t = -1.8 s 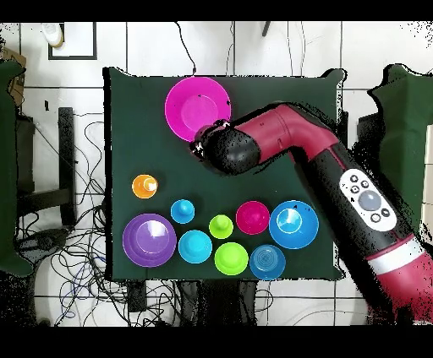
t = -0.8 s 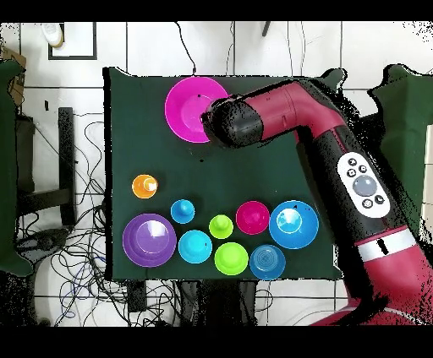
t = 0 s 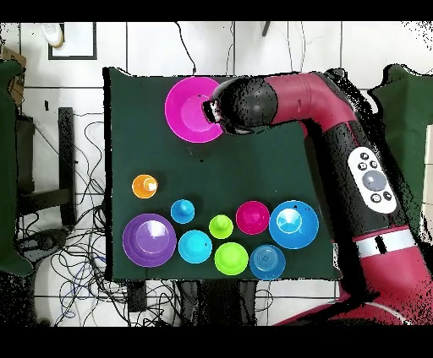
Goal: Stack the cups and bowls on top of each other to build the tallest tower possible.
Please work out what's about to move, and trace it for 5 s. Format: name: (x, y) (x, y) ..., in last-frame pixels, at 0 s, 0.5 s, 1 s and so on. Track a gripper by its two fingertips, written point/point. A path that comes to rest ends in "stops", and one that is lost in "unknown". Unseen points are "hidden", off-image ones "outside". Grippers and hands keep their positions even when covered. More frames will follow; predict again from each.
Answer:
large pink bowl: (198, 109) (198, 109) (198, 109) (198, 109) (198, 109) (201, 110) (215, 118) (221, 125) (226, 133) (235, 146) (238, 157)
gripper: (214, 107)/(227, 102) (217, 126)/(231, 122) (215, 123)/(229, 119) (205, 118)/(218, 115) (204, 114)/(217, 111) (211, 124)/(224, 122) (217, 146)/(229, 143) (222, 151)/(234, 147) (226, 154)/(238, 151) (239, 166)/(250, 162) (251, 171)/(262, 165)

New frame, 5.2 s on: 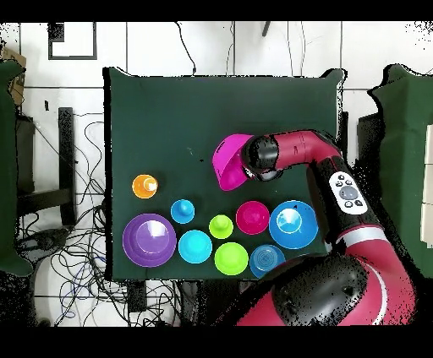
large pink bowl: (239, 161) (235, 162) (221, 170) (216, 171) (217, 167) (213, 171) (206, 172) (206, 172) (206, 172) (206, 172) (210, 169)
gripper: (251, 171)/(261, 165) (254, 162)/(264, 155) (249, 111)/(257, 101) (212, 81)/(219, 70) (250, 127)/(261, 120) (247, 165)/(257, 158) (236, 161)/(246, 153) (233, 155)/(244, 146) (223, 152)/(233, 143) (210, 154)/(219, 145) (209, 151)/(218, 142)

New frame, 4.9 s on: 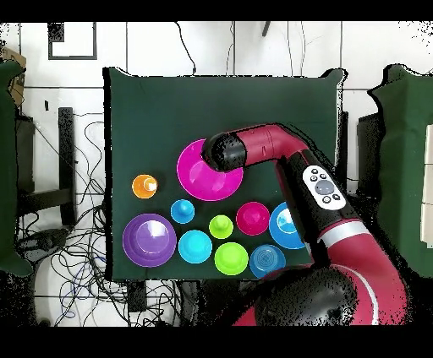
large pink bowl: (210, 170) (210, 165) (210, 159) (216, 157) (194, 172) (196, 168) stops
gripper: (209, 151)/(218, 142) (212, 150)/(221, 142) (221, 147)/(230, 139) (239, 141)/(248, 133) (244, 141)/(253, 132) (236, 143)/(245, 134) (228, 160)/(239, 152) (225, 160)/(236, 152) (204, 160)/(214, 152) (195, 165)/(204, 157) (200, 169)/(209, 161)

